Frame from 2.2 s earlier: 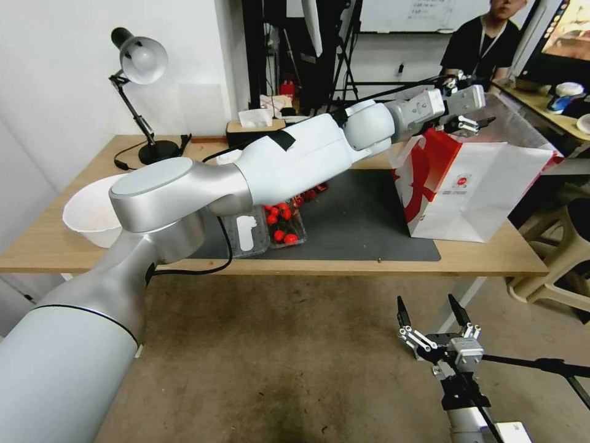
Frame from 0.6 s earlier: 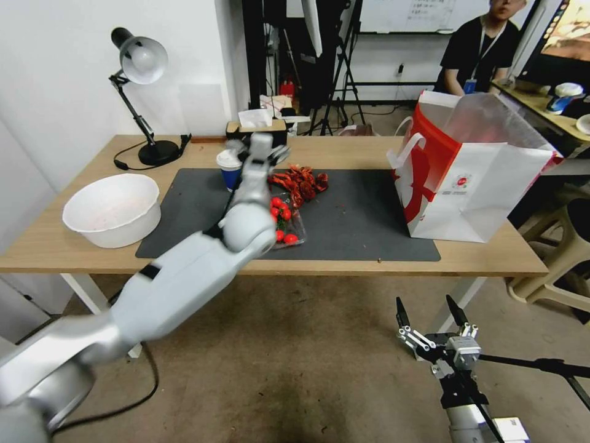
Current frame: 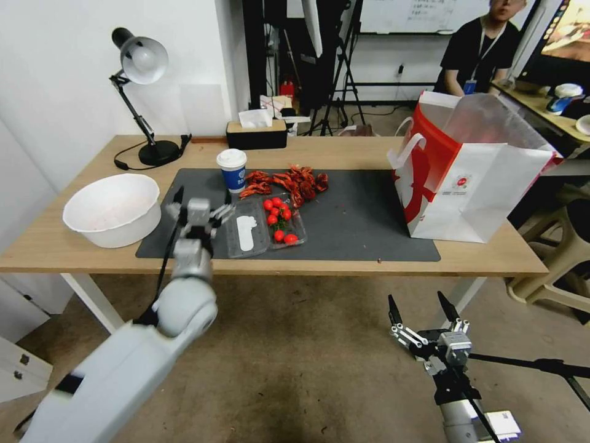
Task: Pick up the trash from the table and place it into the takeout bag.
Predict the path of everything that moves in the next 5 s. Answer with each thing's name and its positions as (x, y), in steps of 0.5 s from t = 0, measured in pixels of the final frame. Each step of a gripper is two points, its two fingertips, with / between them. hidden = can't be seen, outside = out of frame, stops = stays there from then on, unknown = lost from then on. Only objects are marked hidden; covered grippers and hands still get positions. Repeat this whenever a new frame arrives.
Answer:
blue paper cup with white lid: (233, 171) (233, 171) (233, 171) (233, 171) (233, 171) (233, 171) (233, 171) (239, 168) (237, 163) (247, 142) (316, 93)
robot's left gripper: (195, 171)/(237, 173) (177, 237)/(221, 239) (184, 236)/(226, 242) (208, 197)/(244, 206) (218, 178)/(251, 185) (219, 168)/(250, 174) (219, 166)/(250, 170) (223, 163)/(254, 166) (230, 162)/(247, 164) (239, 143)/(245, 144) (296, 105)/(296, 105)

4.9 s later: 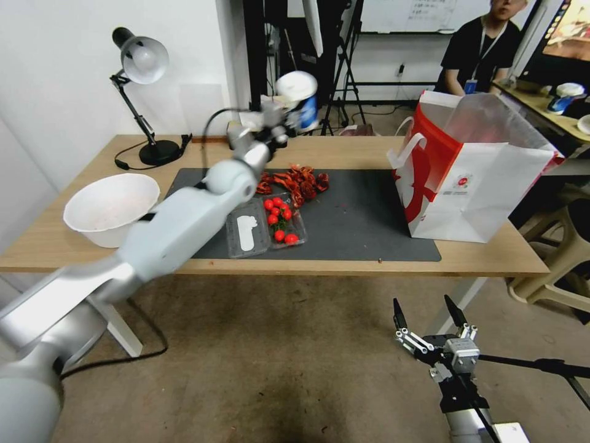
blue paper cup with white lid: (299, 101) (398, 76) (469, 72) hidden hidden hidden hidden hidden hidden hidden hidden
robot's left gripper: (282, 112)/(282, 112) (371, 70)/(372, 70) (495, 95)/(495, 95) (499, 112)/(508, 121) (468, 100)/(496, 130) (456, 81)/(496, 110) (332, 50)/(377, 60) (251, 102)/(294, 107) (197, 169)/(242, 173) (165, 234)/(213, 236) (163, 266)/(211, 266)
robot's right gripper: (443, 297)/(394, 301) (445, 298)/(396, 301) (444, 300)/(395, 302) (448, 302)/(398, 304) (447, 302)/(398, 304) (446, 302)/(398, 304) (448, 299)/(399, 302) (449, 298)/(400, 300) (452, 293)/(403, 295) (453, 287)/(404, 290) (450, 277)/(401, 281)

